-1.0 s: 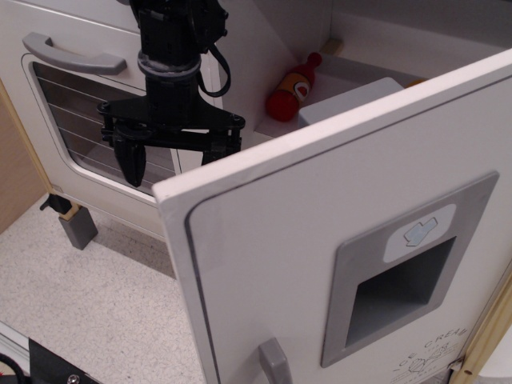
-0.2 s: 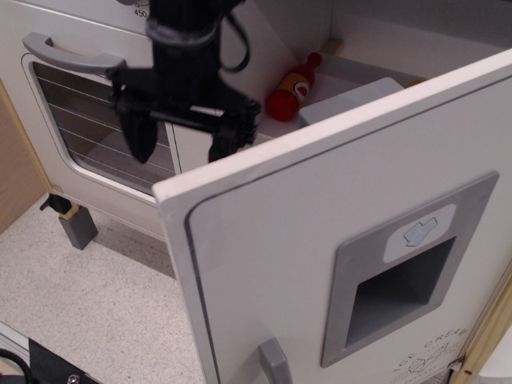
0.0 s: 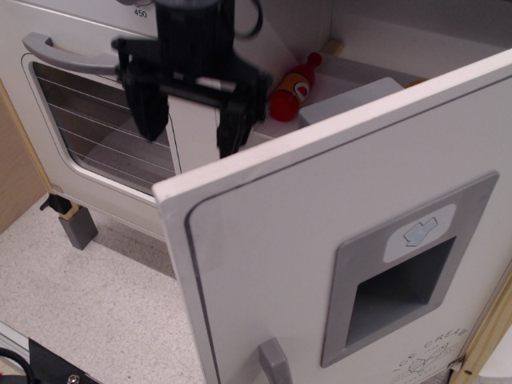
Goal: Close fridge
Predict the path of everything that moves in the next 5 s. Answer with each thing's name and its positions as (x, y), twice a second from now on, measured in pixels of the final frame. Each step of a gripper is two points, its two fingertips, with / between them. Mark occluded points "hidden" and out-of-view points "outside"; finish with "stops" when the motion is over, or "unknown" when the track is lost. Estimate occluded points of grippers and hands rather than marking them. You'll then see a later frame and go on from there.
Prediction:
white toy fridge door: (362, 256) (362, 256) (362, 256) (361, 255) (361, 254) (350, 231) (341, 196) (341, 195) (341, 192) (341, 192) (342, 179)
black robot gripper: (152, 141)/(227, 158) (177, 96)/(258, 121) (181, 82)/(270, 110) (180, 116)/(268, 160) (179, 149)/(266, 210) (178, 120)/(263, 169) (179, 42)/(268, 71) (162, 57)/(254, 89) (164, 144)/(258, 199) (203, 225)/(290, 255) (210, 211)/(290, 221)

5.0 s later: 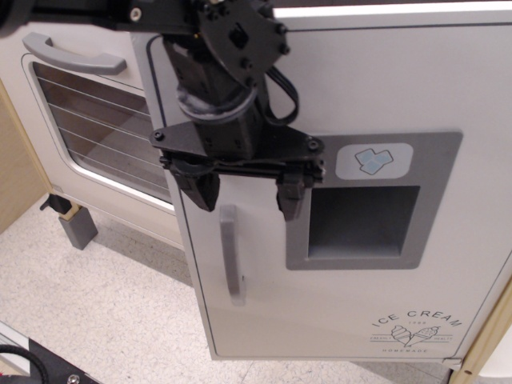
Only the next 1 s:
white toy fridge door: (342, 179) (350, 167) (357, 155)
black robot gripper: (210, 211)/(290, 221) (220, 176)/(296, 184) (229, 141)/(302, 147)

